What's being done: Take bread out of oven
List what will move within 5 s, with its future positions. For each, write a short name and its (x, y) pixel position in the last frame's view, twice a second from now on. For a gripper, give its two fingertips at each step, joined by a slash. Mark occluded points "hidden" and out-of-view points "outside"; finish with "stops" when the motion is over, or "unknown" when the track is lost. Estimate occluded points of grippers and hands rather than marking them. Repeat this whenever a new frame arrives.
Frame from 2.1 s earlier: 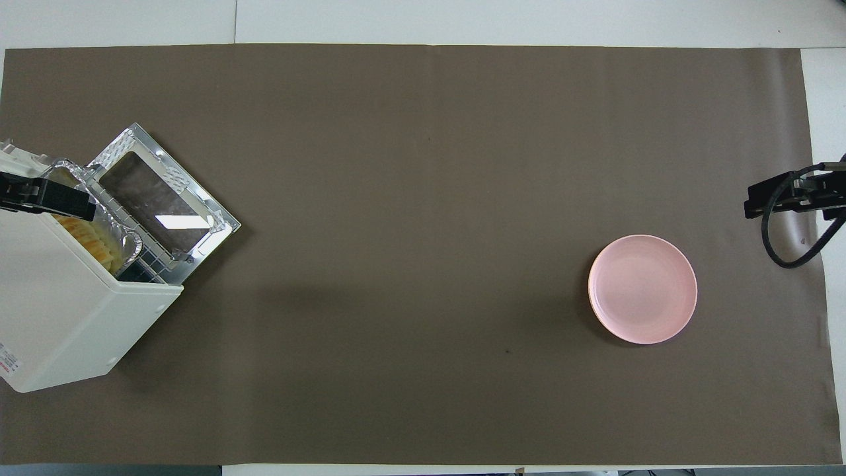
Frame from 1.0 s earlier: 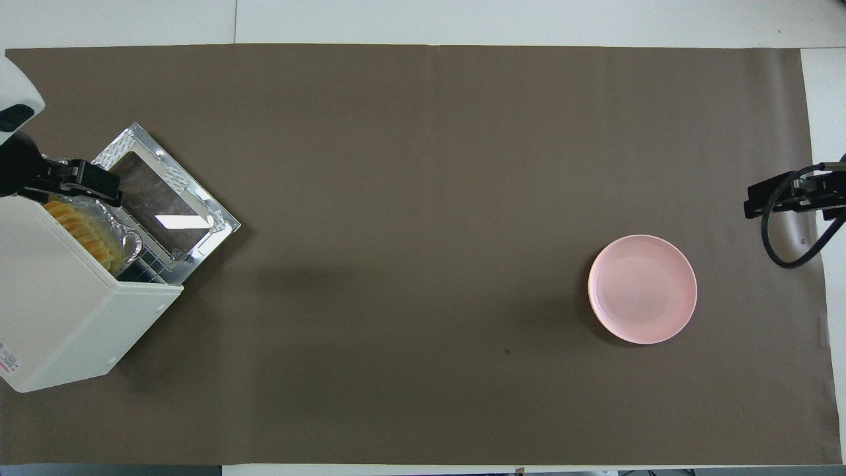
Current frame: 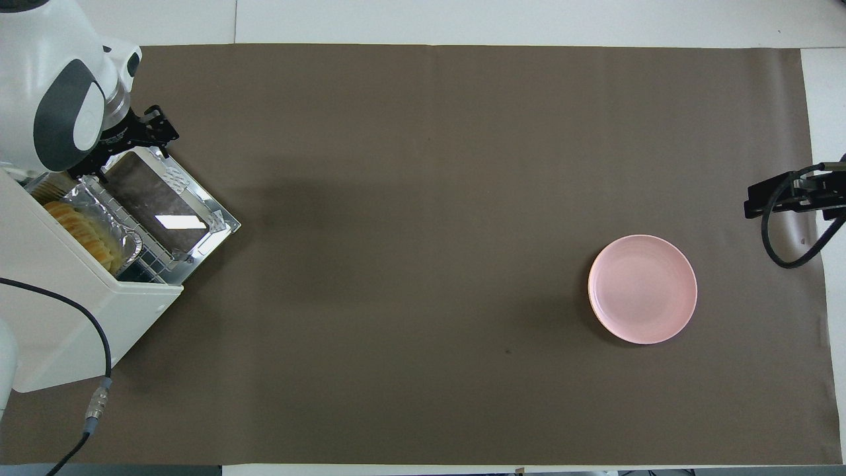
foil tray: (85, 222) (85, 222) (85, 222) (85, 222) (85, 222) (85, 222) (88, 220) (98, 215) (115, 206) (203, 194) (309, 186)
golden ridged bread: (79, 234) (79, 234) (79, 234) (79, 234) (79, 234) (79, 234) (82, 232) (90, 224) (106, 214) (197, 200) (267, 189)
robot's left gripper: (158, 151)/(102, 175) (157, 160)/(108, 188) (150, 161)/(101, 189) (138, 171)/(88, 199) (138, 179)/(89, 207) (144, 184)/(96, 211) (144, 192)/(107, 213) (119, 199)/(118, 200) (174, 175)/(173, 175) (270, 163)/(269, 163) (334, 158)/(334, 159)

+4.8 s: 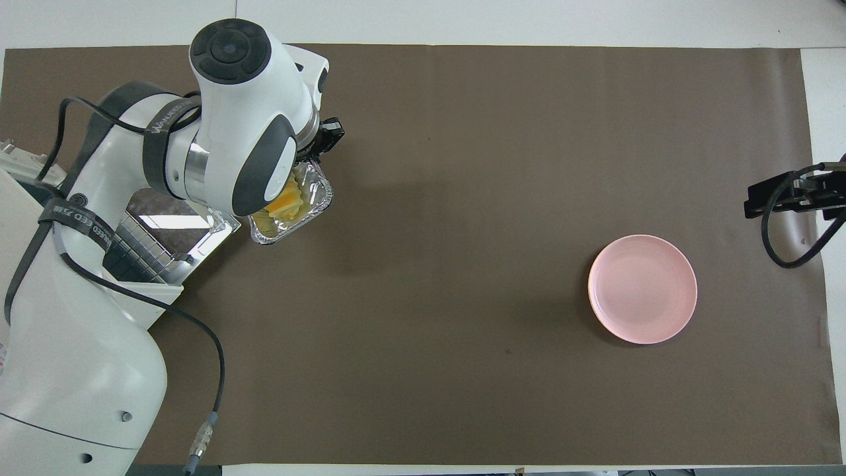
foil tray: (274, 184) (347, 189) (390, 208) (414, 221) (432, 232) (439, 238) stops
golden ridged bread: (267, 189) hidden (399, 216) (407, 221) (424, 231) (431, 237) stops
robot's left gripper: (312, 155)/(311, 156) (372, 174)/(371, 174) (431, 212)/(430, 212) (452, 231)/(451, 231) (464, 241)/(463, 241) (473, 243)/(472, 243) (483, 232)/(452, 232) (447, 168)/(394, 175) (250, 136)/(182, 131) (133, 164)/(58, 162) (103, 192)/(26, 191)
robot's right gripper: (825, 210)/(751, 209) (825, 210)/(751, 209) (819, 210)/(745, 209) (799, 211)/(731, 208) (801, 198)/(733, 195) (798, 197)/(729, 195) (792, 202)/(725, 199) (770, 194)/(704, 192) (629, 192)/(571, 191) (547, 223)/(493, 222) (518, 234)/(467, 234)

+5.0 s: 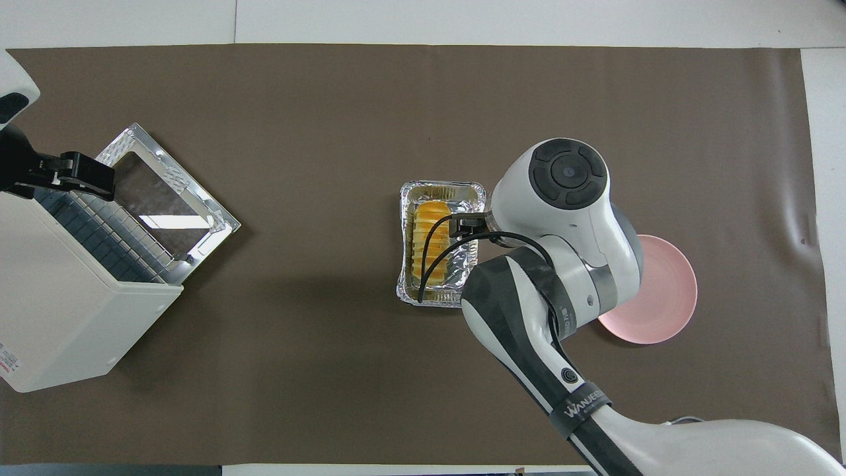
foil tray: (442, 243) (442, 243) (442, 243) (444, 242) (466, 226) (552, 170) (624, 152) (640, 154) (635, 164) stops
golden ridged bread: (431, 242) (431, 242) (431, 242) (433, 241) (456, 226) (536, 171) (606, 153) (623, 155) (617, 166) stops
robot's left gripper: (104, 191)/(27, 190) (103, 211)/(28, 204) (95, 215)/(23, 206) (101, 210)/(31, 202) stops
robot's right gripper: (519, 234)/(468, 233) (512, 241)/(464, 240) (502, 256)/(456, 254) (489, 258)/(471, 257) (500, 243)/(499, 243) (593, 184)/(592, 184) (686, 158)/(685, 158) (676, 165)/(675, 165) (671, 176)/(666, 176) (652, 156)/(612, 158) (649, 172)/(605, 172)

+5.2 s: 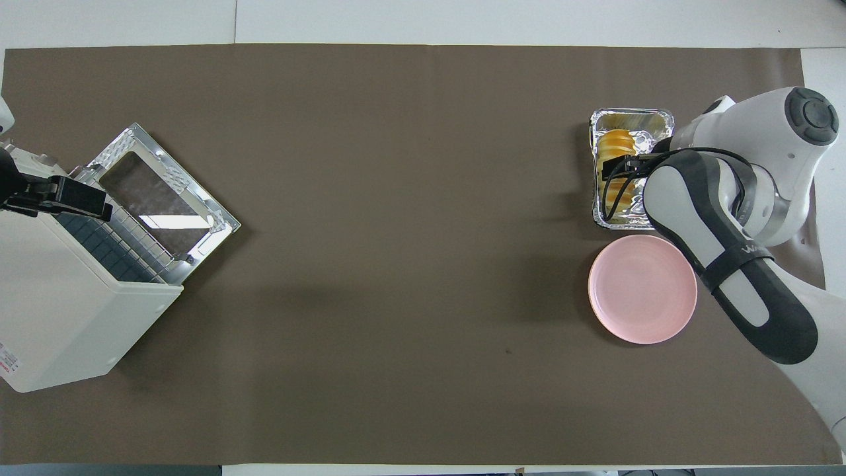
golden ridged bread: (616, 169) (616, 169) (616, 169) (625, 170) (634, 221) (644, 283) (644, 287) stops
robot's right gripper: (649, 175)/(606, 174) (645, 186)/(606, 185) (627, 186)/(620, 185) (634, 186)/(631, 186) (655, 243)/(652, 242) (653, 305)/(649, 304) (650, 304)/(647, 303) (646, 301)/(643, 301) (663, 291)/(637, 288) (745, 221)/(687, 219) (818, 206)/(747, 205)

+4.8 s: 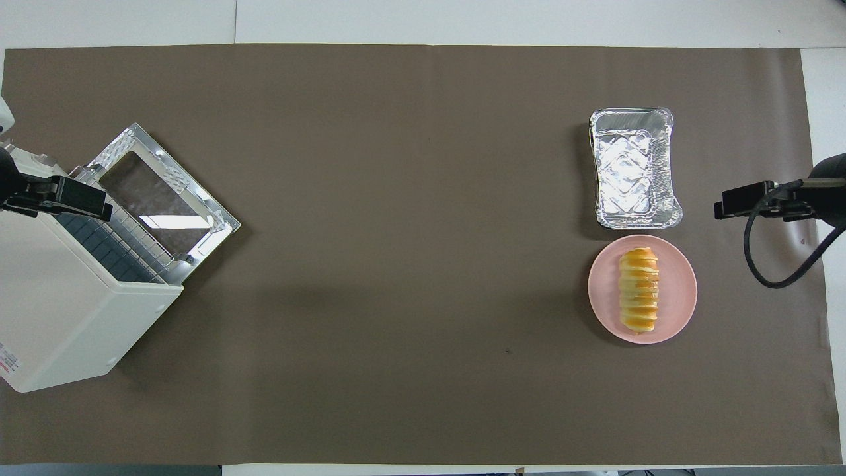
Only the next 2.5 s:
robot's right gripper: (785, 212)/(721, 211) (809, 205)/(740, 204) (806, 208)/(737, 207) (806, 207)/(737, 207) (815, 219)/(746, 218) (839, 210)/(766, 208)

